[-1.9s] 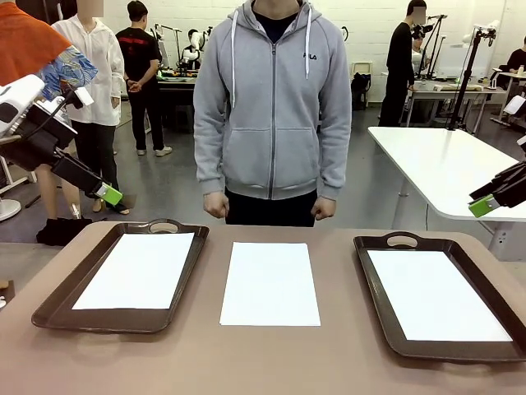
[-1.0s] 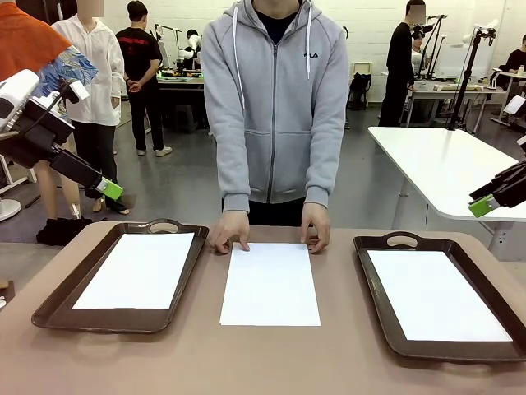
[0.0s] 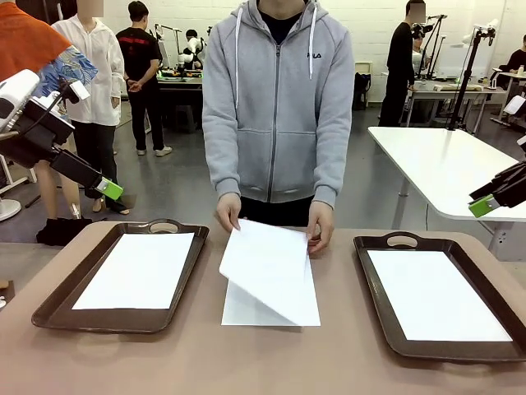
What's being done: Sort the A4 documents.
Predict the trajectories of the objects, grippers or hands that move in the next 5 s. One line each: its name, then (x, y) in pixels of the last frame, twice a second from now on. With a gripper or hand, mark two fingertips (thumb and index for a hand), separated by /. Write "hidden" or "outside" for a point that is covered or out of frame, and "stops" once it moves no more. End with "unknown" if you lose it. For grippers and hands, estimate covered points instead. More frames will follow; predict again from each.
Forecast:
white A4 sheet: (266, 267) (284, 198) (291, 189) (285, 181) (279, 166) (282, 155) (284, 151) (286, 151) (287, 152) (284, 170) (280, 171)
hand on the left: (238, 229)/(233, 231) (245, 184)/(236, 187) (252, 174)/(243, 179) (251, 170)/(242, 174) (247, 154)/(243, 160) (185, 76)/(175, 62) (131, 173)/(113, 180) (149, 184)/(130, 197) (167, 196)/(147, 214) (164, 200)/(145, 219) (157, 203)/(139, 222)
hand on the right: (308, 238)/(311, 250) (313, 190)/(324, 200) (322, 187)/(333, 191) (321, 180)/(333, 183) (319, 170)/(317, 177) (322, 160)/(318, 168) (323, 158)/(319, 166) (325, 159)/(322, 167) (327, 160)/(324, 168) (321, 174)/(331, 175) (317, 174)/(327, 177)

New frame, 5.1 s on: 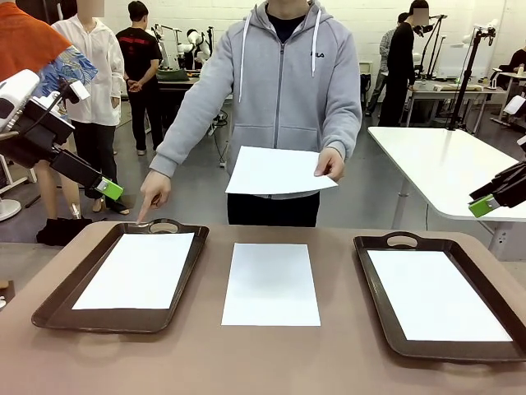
robot's left gripper: (118, 194)/(108, 185) (118, 194)/(108, 185) (111, 183)/(97, 174) (133, 163)/(109, 169) (184, 142)/(168, 164) (215, 152)/(203, 178) (235, 139)/(229, 170) (246, 134)/(242, 166) (254, 137)/(253, 172) (261, 143)/(260, 164) (262, 153)/(262, 157)

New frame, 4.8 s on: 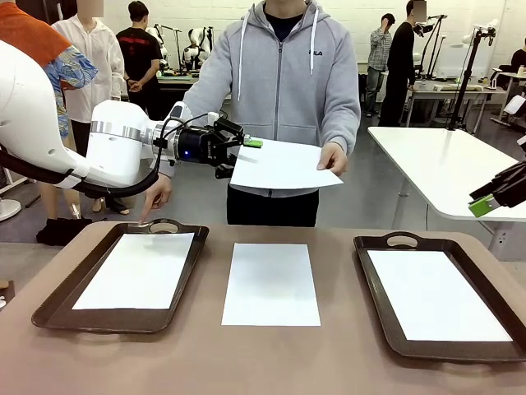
white A4 sheet: (284, 164) (285, 163) (285, 163) (285, 165) (284, 167) (283, 168) (281, 169) (258, 163) (232, 169) (204, 190) (179, 213)
hand on the right: (318, 169)/(329, 171) (319, 167)/(329, 170) (320, 165)/(330, 170) (322, 165)/(330, 173) (322, 168)/(327, 177) (321, 170)/(324, 179) (320, 172)/(321, 179) (307, 191)/(312, 198) (312, 208)/(318, 211) (316, 217)/(321, 218) (315, 219)/(320, 220)
robot's left gripper: (262, 149)/(261, 160) (262, 154)/(262, 156) (262, 155)/(262, 155) (262, 155)/(262, 155) (262, 155)/(262, 155) (262, 155)/(262, 155) (262, 155)/(262, 155) (257, 152)/(257, 153) (224, 149)/(224, 149) (195, 174)/(194, 174) (176, 194)/(176, 194)

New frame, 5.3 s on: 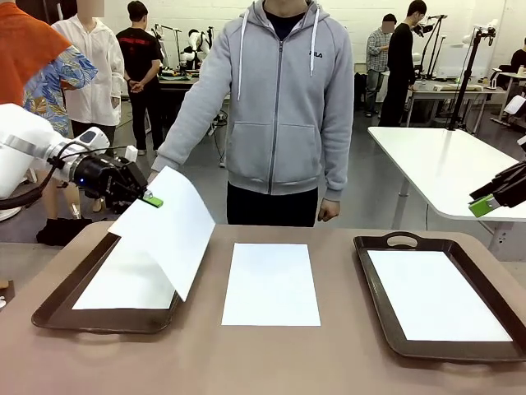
white A4 sheet: (168, 226) (161, 239) (153, 253) (146, 266) (144, 267) (142, 268) (140, 269) (137, 269) stops
robot's left gripper: (161, 206)/(161, 206) (149, 227)/(149, 227) (139, 241)/(138, 241) (127, 252)/(127, 252) (123, 254)/(122, 255) (119, 259)/(118, 259) (118, 263)/(117, 263) (122, 262)/(104, 265) (122, 253)/(89, 258) stops

